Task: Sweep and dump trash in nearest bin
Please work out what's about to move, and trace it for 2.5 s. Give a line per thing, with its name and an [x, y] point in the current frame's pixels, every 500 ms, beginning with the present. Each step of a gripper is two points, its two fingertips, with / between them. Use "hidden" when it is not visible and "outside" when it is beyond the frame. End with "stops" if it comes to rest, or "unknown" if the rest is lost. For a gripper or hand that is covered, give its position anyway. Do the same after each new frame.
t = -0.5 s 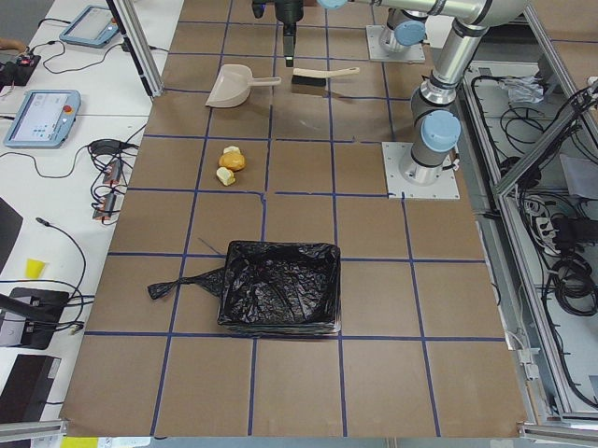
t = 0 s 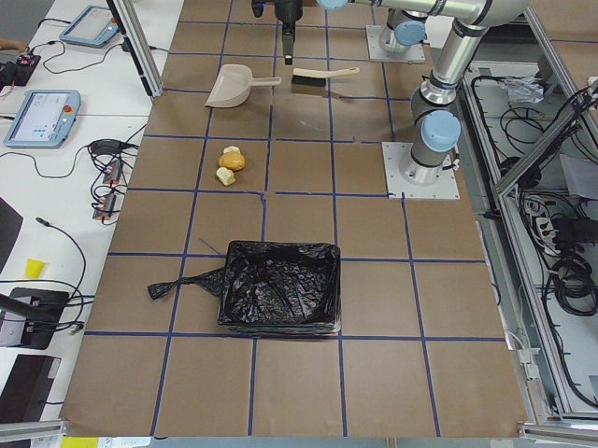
black robot gripper: [289, 64]/[289, 55] [286, 67]/[286, 58] [278, 71]/[279, 62] [270, 76]/[271, 66] [263, 81]/[264, 72] [263, 90]/[264, 79]

